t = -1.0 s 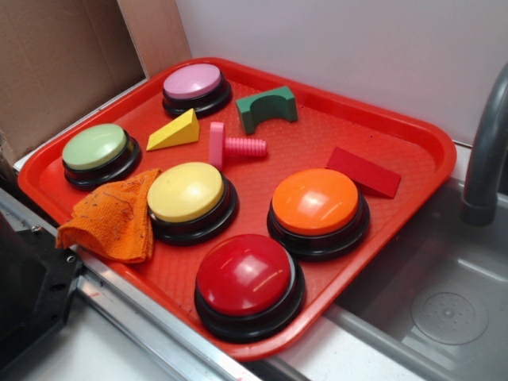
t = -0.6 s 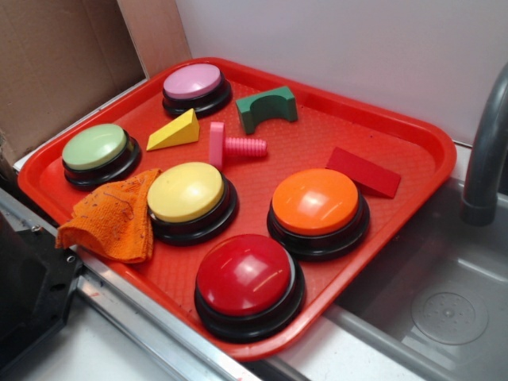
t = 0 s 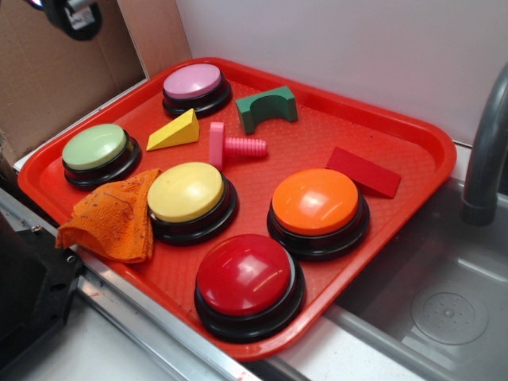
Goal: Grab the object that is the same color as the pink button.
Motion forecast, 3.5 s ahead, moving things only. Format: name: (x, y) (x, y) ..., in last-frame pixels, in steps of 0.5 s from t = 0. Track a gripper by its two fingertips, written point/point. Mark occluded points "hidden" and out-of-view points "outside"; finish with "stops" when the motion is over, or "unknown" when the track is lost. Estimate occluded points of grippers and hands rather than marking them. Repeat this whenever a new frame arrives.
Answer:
pink toy screw: (235, 147) (235, 147) (235, 147) (236, 148) (236, 152) (223, 131) (210, 111) (199, 95)
robot's right gripper: (55, 9)/(88, 30) (138, 48)/(153, 81) (197, 90)/(215, 124) (233, 127)/(251, 164) (237, 145)/(252, 177) (235, 151)/(244, 170) (223, 143)/(234, 160) (193, 83)/(209, 95)

